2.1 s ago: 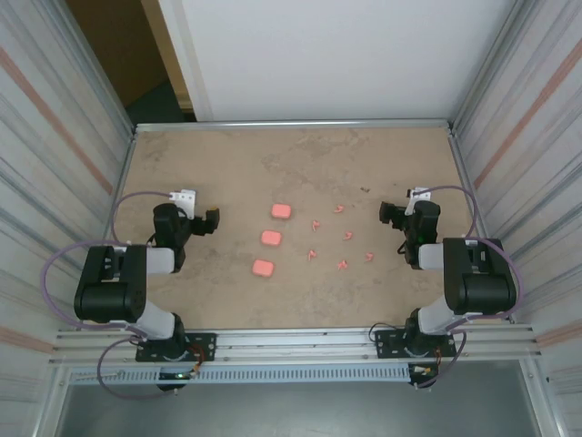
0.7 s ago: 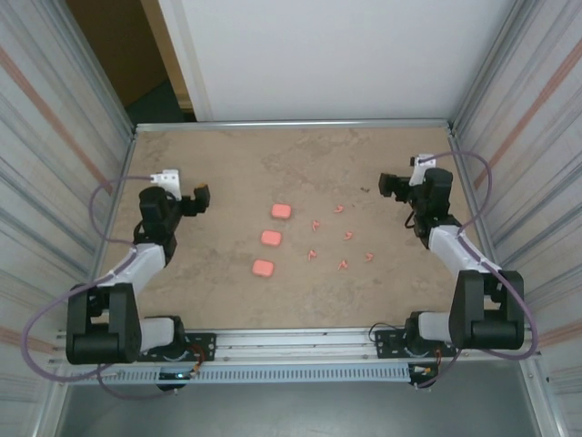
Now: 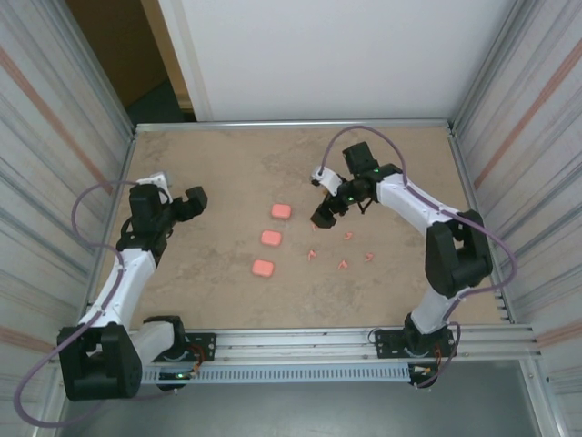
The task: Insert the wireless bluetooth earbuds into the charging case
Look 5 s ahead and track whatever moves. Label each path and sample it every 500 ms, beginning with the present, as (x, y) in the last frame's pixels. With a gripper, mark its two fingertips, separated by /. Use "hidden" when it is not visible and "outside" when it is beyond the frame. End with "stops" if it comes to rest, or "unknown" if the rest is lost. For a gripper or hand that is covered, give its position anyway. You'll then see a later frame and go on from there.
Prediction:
pink earbud charging case: (281, 211) (281, 211) (281, 211) (281, 211) (280, 211) (282, 203) (289, 188) (292, 179) stops
robot's left gripper: (172, 202)/(200, 193) (172, 206)/(198, 195) (173, 206)/(198, 194) (175, 207)/(199, 195) (178, 209)/(202, 197) (187, 201)/(209, 191) (225, 186)/(242, 186) (256, 187)/(267, 189) (274, 182)/(283, 184) (282, 183)/(289, 185) (286, 184)/(291, 185)
robot's right gripper: (312, 218)/(324, 195) (294, 222)/(295, 195) (288, 225)/(287, 199) (286, 222)/(286, 201) (285, 221)/(285, 206) (288, 216)/(288, 205) (294, 194)/(296, 181) (297, 186)/(300, 172) (296, 188)/(298, 173) stops

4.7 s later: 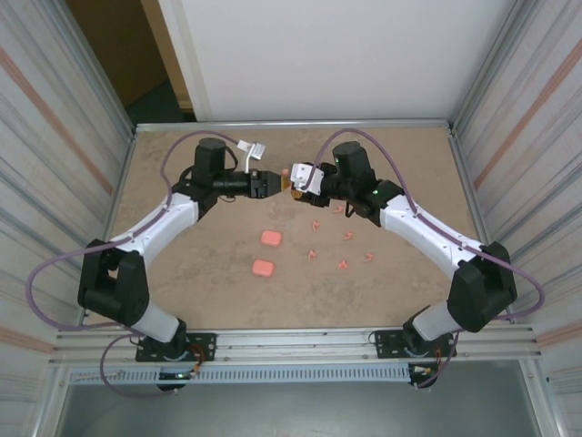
pink earbud charging case: (290, 179) (290, 180) (289, 180) (285, 179) (256, 172) (278, 180) (282, 182) (286, 183) (286, 181) (284, 178) (274, 188)
robot's left gripper: (283, 184)/(289, 185) (286, 185)/(290, 185) (287, 185)/(290, 185) (287, 182)/(289, 183) (254, 176)/(257, 177) (274, 182)/(277, 187) (282, 187)/(284, 193) (283, 185)/(285, 191) (283, 183)/(285, 189) (281, 184)/(284, 190) (271, 194)/(274, 200)
robot's right gripper: (294, 189)/(297, 174) (292, 191)/(295, 176) (293, 191)/(296, 176) (296, 193)/(304, 167) (316, 185)/(332, 163) (303, 186)/(319, 163) (299, 193)/(311, 168) (293, 187)/(304, 164) (294, 176)/(304, 157) (306, 168)/(318, 151) (330, 184)/(346, 179)

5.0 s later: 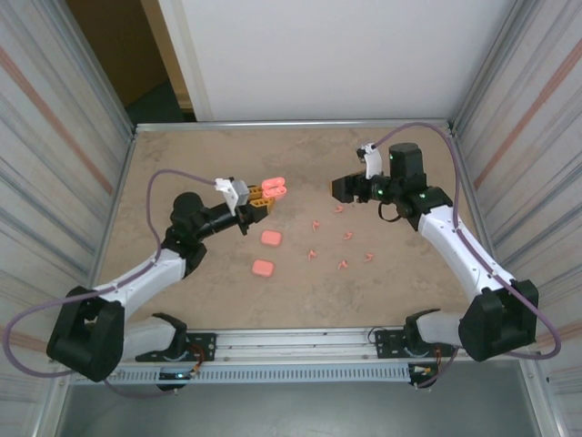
pink earbud charging case: (274, 188) (268, 193) (262, 198) (262, 198) (262, 199) (262, 199) (263, 200) (263, 201) (265, 199) (271, 190) (276, 183)
pink earbud: (312, 255) (312, 255) (312, 255) (312, 255) (312, 255) (312, 255) (311, 252) (311, 250) (310, 248) hidden (297, 184)
robot's left gripper: (271, 194)/(274, 200) (262, 203)/(266, 208) (259, 205)/(262, 211) (259, 205)/(262, 211) (259, 206)/(263, 212) (259, 207)/(263, 212) (260, 207)/(263, 212) (259, 207)/(263, 212) (263, 208)/(266, 213) (269, 196)/(273, 201) (273, 189)/(276, 194)
robot's right gripper: (330, 185)/(346, 179) (319, 221)/(332, 217) (311, 247)/(321, 245) (308, 248)/(317, 245) (307, 251)/(316, 249) (307, 254)/(315, 251) (308, 254)/(315, 252) (308, 255)/(312, 254) (311, 237)/(314, 235) (312, 204)/(315, 203) (299, 180)/(303, 178)

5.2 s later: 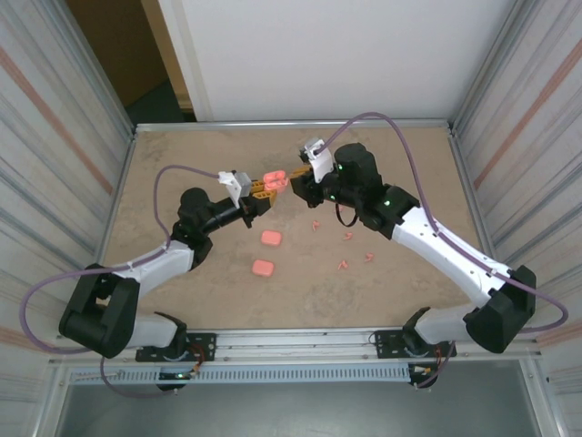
pink earbud: (286, 181) (275, 184) (271, 184) (271, 185) (272, 186) (270, 187) (267, 187) (265, 188) (265, 189) stops
robot's right gripper: (291, 177)/(294, 175) (277, 178)/(280, 175) (274, 180)/(277, 177) (272, 181)/(276, 177) (269, 187)/(275, 181) (282, 172)/(293, 164) (324, 166)/(338, 165) (362, 218)/(377, 223) (372, 244)/(385, 251) (368, 245)/(379, 252) (367, 248)/(377, 253)

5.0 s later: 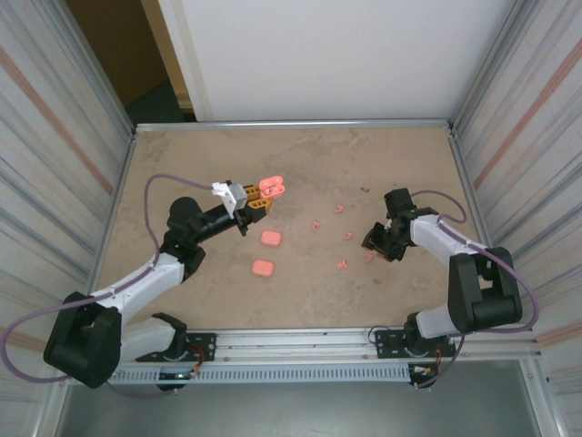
robot's right gripper: (367, 248)/(377, 253) (367, 249)/(376, 254) (365, 254)/(374, 259) (365, 255)/(373, 259) (363, 252)/(373, 257) (359, 246)/(369, 251) stops

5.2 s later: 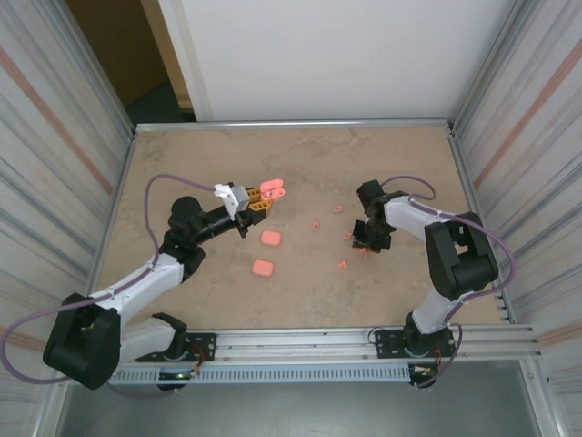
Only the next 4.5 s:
pink earbud charging case: (272, 190) (272, 190) (274, 188) (284, 186) (295, 183) (304, 181) (303, 180) stops
pink earbud: (267, 196) (267, 196) (269, 194) (280, 191) (291, 188) (299, 186) (299, 185) stops
pink earbud: (365, 251) (363, 250) hidden hidden hidden (310, 183) (308, 182) stops
robot's left gripper: (269, 196)/(272, 202) (269, 196)/(272, 202) (271, 195)/(274, 201) (291, 193)/(294, 199) (300, 189)/(303, 195) (301, 188)/(304, 194) (301, 188)/(304, 193) (300, 185)/(304, 191) stops
robot's right gripper: (358, 247)/(366, 249) (358, 247)/(363, 248) (352, 222)/(357, 224) (340, 187)/(344, 189) (325, 173)/(329, 174) (314, 169)/(318, 169) (312, 169)/(316, 169) (311, 170)/(315, 170) (310, 172)/(315, 173) (328, 160)/(343, 163)

